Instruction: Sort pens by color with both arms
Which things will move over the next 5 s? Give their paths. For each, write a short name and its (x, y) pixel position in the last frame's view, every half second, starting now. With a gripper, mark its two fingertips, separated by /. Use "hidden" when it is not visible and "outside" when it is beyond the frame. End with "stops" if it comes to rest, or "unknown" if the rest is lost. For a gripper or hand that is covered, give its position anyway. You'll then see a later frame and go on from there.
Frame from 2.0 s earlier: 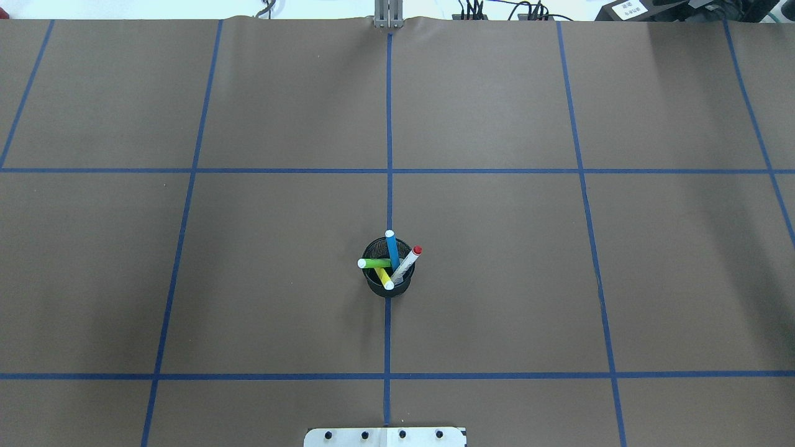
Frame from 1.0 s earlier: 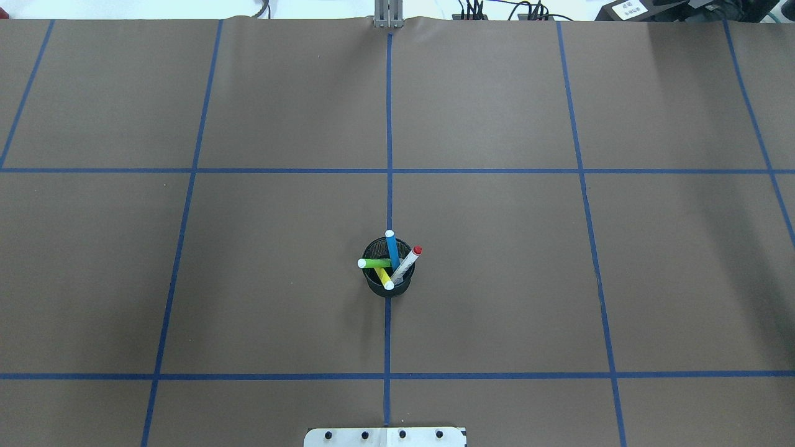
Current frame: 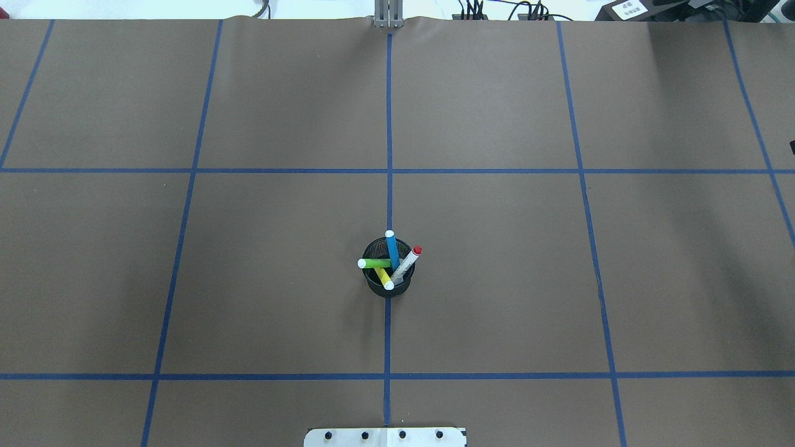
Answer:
robot's left gripper: outside outside (58, 98)/(111, 90) (182, 141)/(235, 126) (273, 194)/(325, 185) (330, 212)/(380, 207) (362, 211)/(400, 207) (380, 230)/(401, 228) stops
robot's right gripper: (793, 149)/outside (758, 147)/outside (748, 146)/outside stops

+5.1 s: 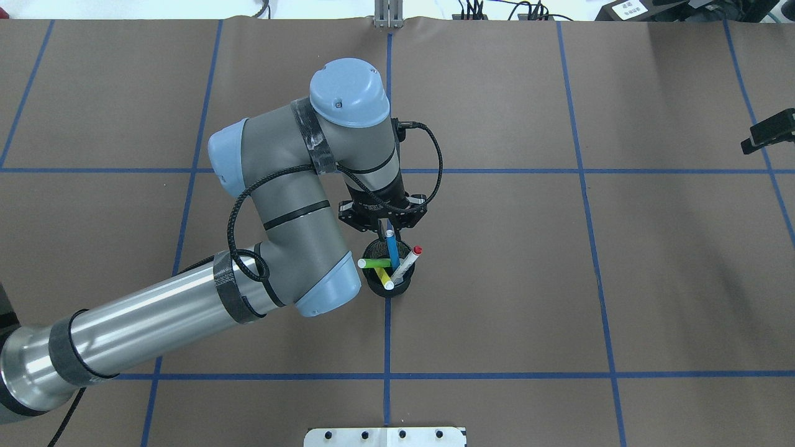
blue pen: (393, 253) (393, 253) (396, 252) (399, 245) (406, 214) (416, 166) (426, 117) hidden hidden hidden hidden
robot's left gripper: (384, 236)/(399, 235) (387, 236)/(397, 235) (390, 234)/(400, 233) (388, 227)/(398, 226) (390, 192)/(401, 190) (395, 134)/(405, 131) (411, 104)/(420, 102) (439, 92)/(448, 90) (436, 84)/(445, 83) (433, 87)/(441, 86) (418, 94)/(459, 88)

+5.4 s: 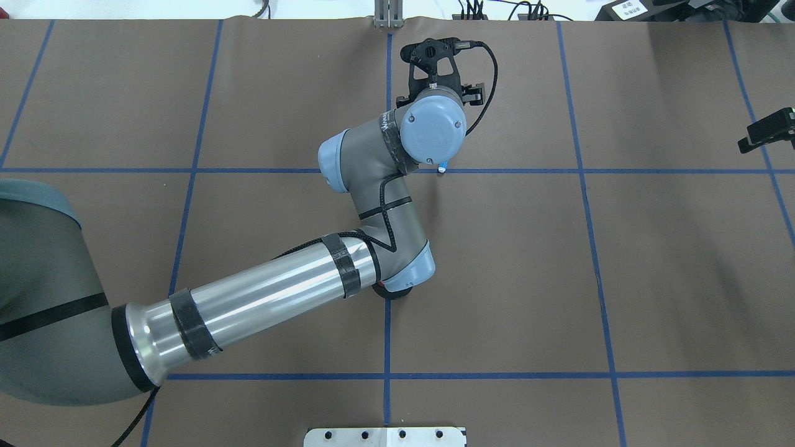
robot's left gripper: (419, 95)/(465, 89) (425, 84)/(473, 78) (343, 106)/(394, 107) (230, 124)/(282, 135) (136, 128)/(183, 145) (80, 137)/(124, 151) (68, 142)/(112, 156) stops
robot's right gripper: (743, 148)/(791, 144) (741, 146)/(790, 143) (712, 145)/(761, 146) (647, 146)/(695, 153) (552, 159)/(601, 175) (461, 194)/(507, 221) (409, 223)/(448, 249) (401, 235)/(432, 255) (403, 242)/(429, 258) (408, 245)/(427, 256) (412, 247)/(420, 252)

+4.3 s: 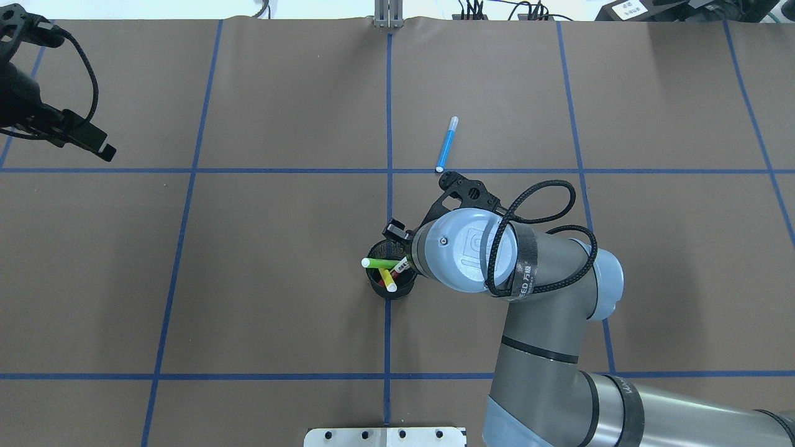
white marker with red cap: (404, 264) (405, 262) (406, 260) (416, 247) (429, 230) (435, 193) (433, 131) (428, 83) (425, 77) (425, 97) (424, 115)
robot's right gripper: (405, 243)/(428, 257) (413, 248)/(421, 253) (413, 243)/(422, 248) (426, 234)/(435, 239) (442, 219)/(452, 225) (440, 173)/(451, 178) (423, 108)/(433, 112) (423, 64)/(432, 67) (436, 39)/(444, 41) (419, 57)/(427, 59) (410, 79)/(418, 81)

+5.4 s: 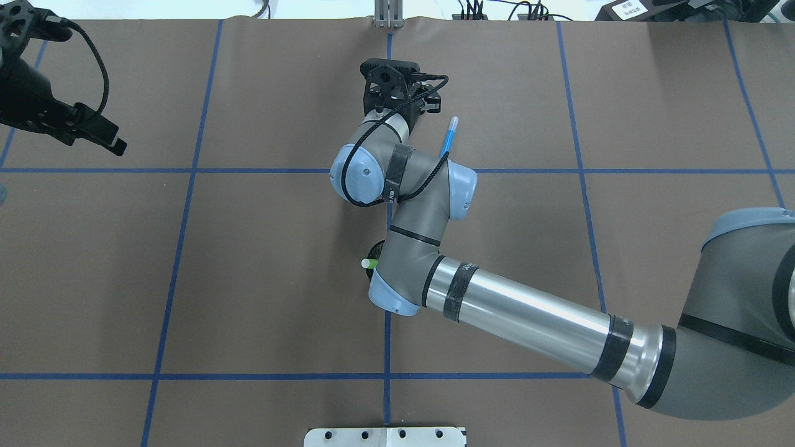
robot's left gripper: (76, 140)/(122, 150) (77, 139)/(124, 149) (77, 139)/(124, 149) (78, 138)/(124, 148) (102, 125)/(154, 125) (183, 158)/(240, 148) (254, 207)/(313, 197) (325, 211)/(381, 203) (331, 210)/(385, 217) (330, 215)/(375, 240) (343, 244)/(368, 260)
robot's right gripper: (414, 79)/(423, 80) (414, 104)/(425, 104) (402, 112)/(424, 113) (376, 102)/(424, 106) (397, 95)/(447, 102) (440, 95)/(493, 104) (485, 107)/(539, 116) (521, 103)/(574, 110) (528, 102)/(581, 109) (532, 104)/(584, 111) (535, 107)/(588, 114)

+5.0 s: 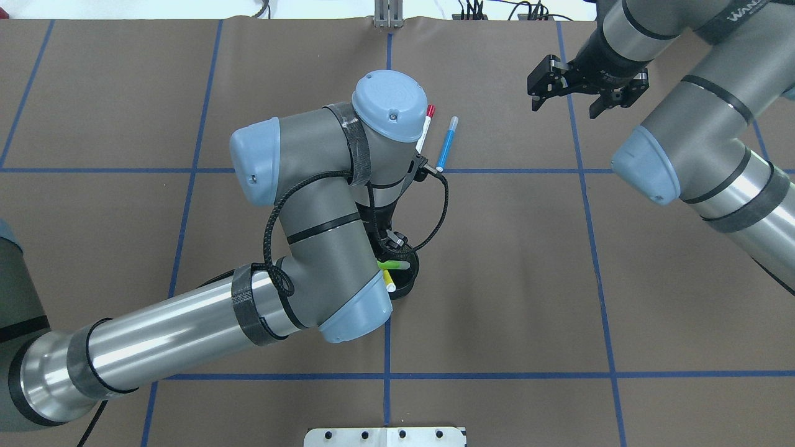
green pen: (385, 263) (385, 263) hidden hidden hidden hidden hidden hidden hidden (372, 237) (369, 223)
yellow pen: (386, 276) (386, 276) hidden hidden hidden hidden (390, 272) hidden hidden (397, 245) (396, 245)
black mesh pen cup: (391, 268) (391, 268) (391, 268) (391, 268) (391, 268) (391, 268) (393, 265) (391, 258) stops
robot's left gripper: (343, 244)/(369, 260) (356, 256)/(367, 263) (356, 262)/(376, 276) (359, 268)/(377, 281) (359, 268)/(377, 281) (361, 265)/(379, 279) (363, 262)/(378, 273) (369, 264)/(377, 270) (373, 263)/(382, 269) (355, 251)/(364, 258) (343, 221)/(354, 226)

